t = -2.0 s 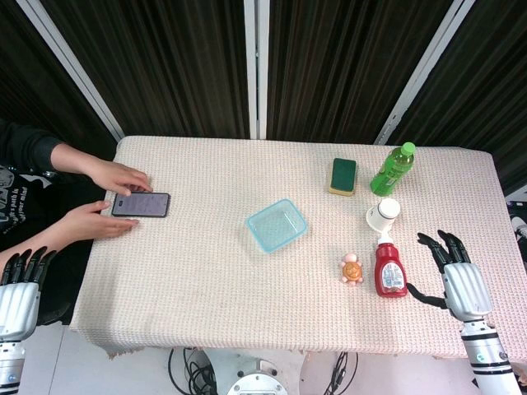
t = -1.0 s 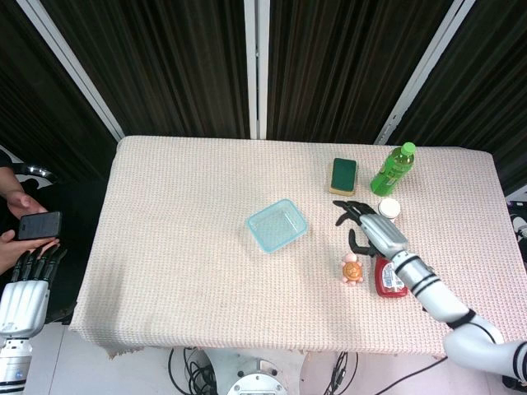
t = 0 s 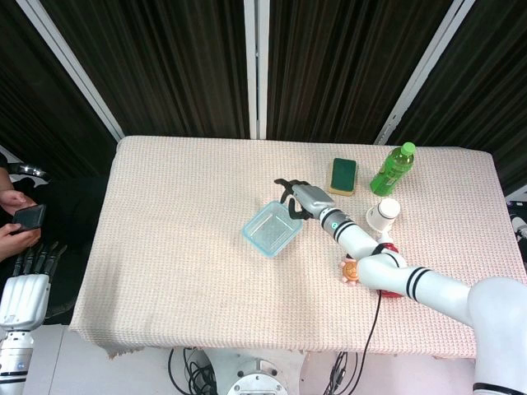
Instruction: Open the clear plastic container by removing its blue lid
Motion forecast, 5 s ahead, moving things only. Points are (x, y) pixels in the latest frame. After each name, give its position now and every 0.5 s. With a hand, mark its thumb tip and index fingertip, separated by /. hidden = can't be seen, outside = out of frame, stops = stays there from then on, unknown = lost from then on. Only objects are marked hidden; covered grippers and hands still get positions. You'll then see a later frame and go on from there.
blue plastic lid: (273, 229) (267, 233) (270, 233) (274, 235) (285, 235) (283, 237) (272, 248) (260, 263) stops
clear plastic container: (273, 230) (267, 235) (270, 235) (274, 236) (285, 237) (283, 238) (272, 250) (260, 264) stops
black smartphone: (29, 218) (32, 224) stops
left robot hand: (75, 301)/(67, 245) (75, 300)/(63, 247) (76, 303)/(67, 247) (77, 302)/(68, 249) (81, 299)/(72, 248) (84, 299)/(74, 248) (82, 301)/(73, 249) (97, 295)/(95, 243) (144, 282)/(157, 231) (215, 284)/(243, 233) (240, 287)/(265, 237)
right robot hand: (291, 199)/(281, 202) (254, 215)/(244, 216) (240, 237)/(230, 235) (252, 251)/(247, 247) (289, 255)/(282, 250) (318, 223)/(310, 220) (287, 228)/(279, 227) (280, 247)/(273, 233) (313, 261)/(308, 222) (336, 276)/(332, 237) (340, 282)/(337, 243)
human hand on the left: (21, 225)/(39, 231) (19, 230)/(41, 236) (21, 229)/(42, 239) (21, 227)/(46, 238) (20, 232)/(43, 240) (20, 231)/(43, 239) (21, 231)/(42, 239) (23, 231)/(41, 240) (26, 230)/(40, 241) (22, 235)/(40, 239) (23, 237)/(40, 240)
human hand on the right: (25, 200)/(36, 207) (29, 211)/(40, 211) (23, 208)/(41, 214) (27, 210)/(44, 214) (28, 216)/(43, 215) stops

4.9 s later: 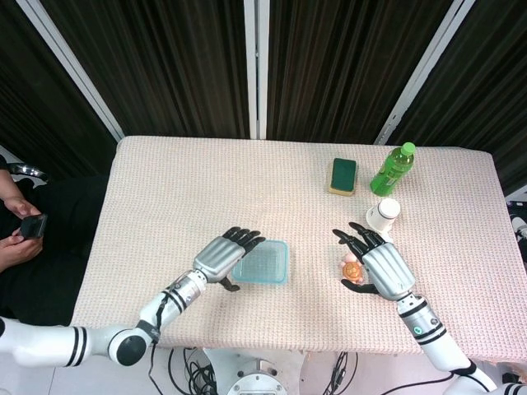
black smartphone: (33, 226) (33, 227) (34, 227) (34, 228) (34, 227) (34, 227) (34, 227) (36, 228) (37, 228) (40, 226) (44, 225)
left robot hand: (240, 288)/(266, 239) (240, 281)/(262, 232) (240, 277)/(261, 228) (244, 277)/(266, 229) (246, 275)/(264, 231) stops
right robot hand: (341, 281)/(338, 242) (335, 286)/(331, 248) (327, 292)/(320, 254) (317, 293)/(309, 258) (294, 290)/(282, 262) (280, 287)/(266, 264) (274, 285)/(262, 262) (272, 282)/(263, 261) (272, 278)/(265, 260) stops
human hand on the right: (26, 215)/(40, 214) (25, 215)/(41, 214) (25, 215)/(41, 215) (26, 216)/(42, 215) (27, 216)/(42, 215) (26, 219)/(42, 215) (28, 219)/(42, 214) (29, 218)/(43, 214) (27, 217)/(44, 215) (28, 211)/(44, 214) (37, 211)/(49, 212)

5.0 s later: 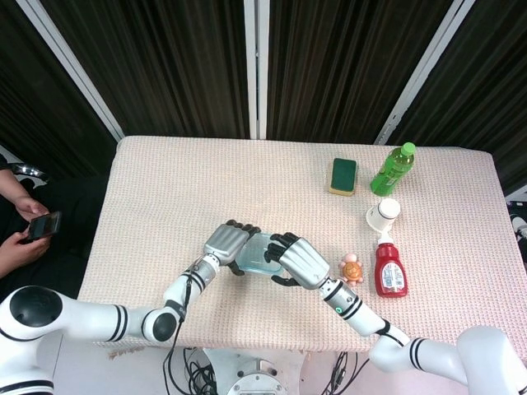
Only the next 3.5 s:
blue plastic lid: (262, 253) (262, 249) (260, 245) (256, 241) (263, 228) (288, 210) (299, 215) (300, 221)
clear plastic container: (262, 256) (261, 256) (257, 253) (250, 250) (244, 249) stops
left robot hand: (245, 273)/(260, 230) (245, 274)/(262, 231) (240, 270)/(258, 223) (231, 266)/(249, 216) (213, 257)/(225, 205) (181, 245)/(182, 190) (141, 242)/(132, 184) (91, 256)/(77, 200)
right robot hand: (272, 277)/(268, 261) (271, 264)/(267, 258) (268, 262)/(266, 255) (268, 258)/(266, 252) (278, 246)/(278, 240) (300, 224)/(301, 219) (310, 235)/(312, 212) (367, 255)/(375, 219)

